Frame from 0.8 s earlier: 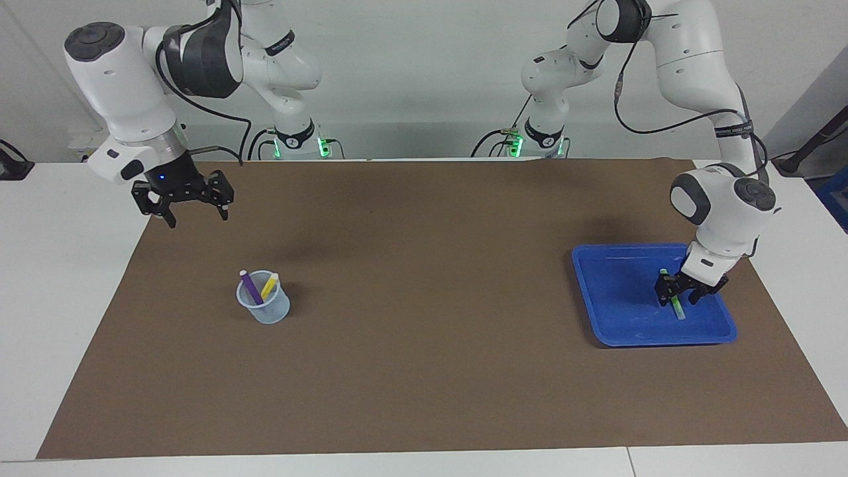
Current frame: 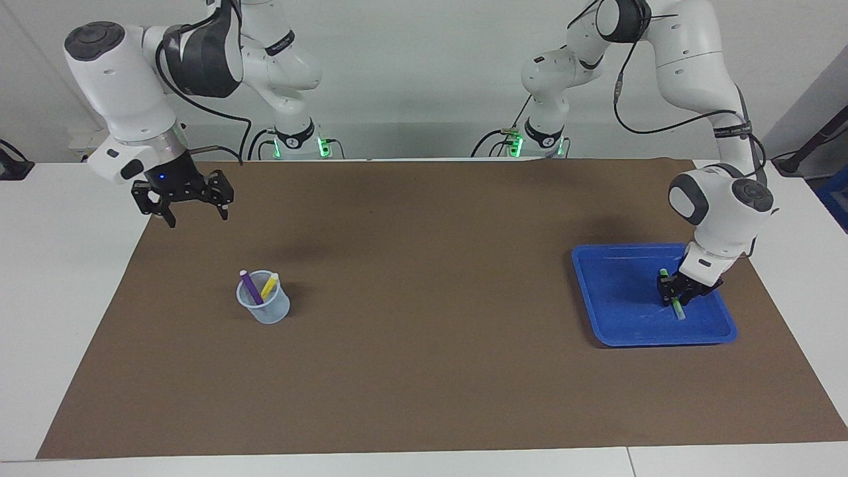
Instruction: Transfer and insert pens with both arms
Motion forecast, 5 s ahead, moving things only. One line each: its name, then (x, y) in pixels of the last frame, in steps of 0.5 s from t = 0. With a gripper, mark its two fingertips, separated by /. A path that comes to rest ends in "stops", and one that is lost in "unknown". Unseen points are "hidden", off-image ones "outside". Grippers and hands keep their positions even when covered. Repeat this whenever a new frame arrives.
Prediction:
green pen: (672, 294) (669, 294) (671, 294) (671, 293) (647, 287) (612, 277) (554, 266) (473, 253) (406, 241) (376, 234) (371, 235)
robot's left gripper: (666, 305)/(684, 304) (669, 306)/(678, 305) (673, 305)/(680, 305) (676, 307)/(682, 306) (656, 302)/(661, 300) (613, 288)/(617, 284) (535, 273)/(538, 268) (466, 263)/(467, 257) (419, 253)/(418, 248) (384, 244)/(384, 239) (379, 246)/(379, 241)
robot's right gripper: (175, 224)/(223, 217) (175, 224)/(223, 217) (175, 224)/(223, 217) (177, 224)/(225, 217) (188, 225)/(235, 217) (217, 223)/(259, 211) (263, 218)/(298, 201) (317, 222)/(349, 207) (327, 233)/(357, 218) (331, 247)/(361, 230) (338, 245)/(360, 232)

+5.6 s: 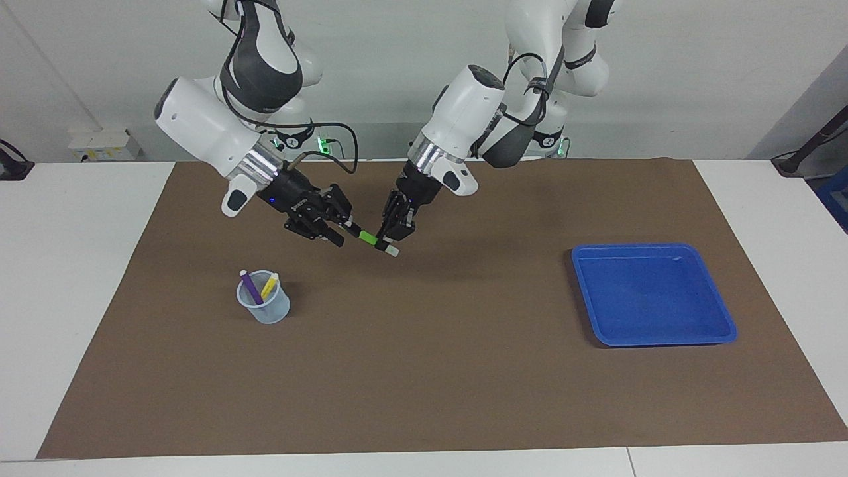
green pen: (370, 238) (369, 240) (368, 241) (368, 241) (324, 244) (272, 249) (249, 264) (254, 288) (257, 298) stops
robot's left gripper: (379, 249)/(378, 245) (379, 250)/(378, 246) (377, 252)/(376, 247) (377, 252)/(375, 246) (387, 261)/(380, 235) (401, 266)/(392, 239) (434, 277)/(423, 248) (471, 276)/(465, 247) (507, 266)/(514, 238) (579, 242)/(597, 221) (614, 208)/(640, 194)
robot's right gripper: (343, 243)/(358, 234) (347, 241)/(357, 235) (350, 239)/(356, 236) (348, 238)/(355, 234) (324, 238)/(331, 235) (257, 246)/(266, 243) (229, 258)/(238, 256) (233, 282)/(242, 280) (237, 292)/(254, 288) (219, 287)/(262, 279) (180, 248)/(228, 242)

